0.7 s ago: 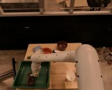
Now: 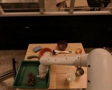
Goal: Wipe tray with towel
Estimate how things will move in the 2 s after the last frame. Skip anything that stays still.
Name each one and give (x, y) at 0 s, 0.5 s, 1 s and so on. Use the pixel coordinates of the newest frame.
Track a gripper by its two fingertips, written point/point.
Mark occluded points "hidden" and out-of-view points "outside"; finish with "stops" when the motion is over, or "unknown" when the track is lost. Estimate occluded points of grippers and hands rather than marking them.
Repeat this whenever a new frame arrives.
small gray towel: (40, 77) (39, 72) (37, 71) (34, 74) (38, 75)
robot's right gripper: (40, 77)/(39, 76) (40, 71)/(39, 71) (36, 71)/(36, 70) (34, 75)/(34, 74) (39, 76)/(38, 75)

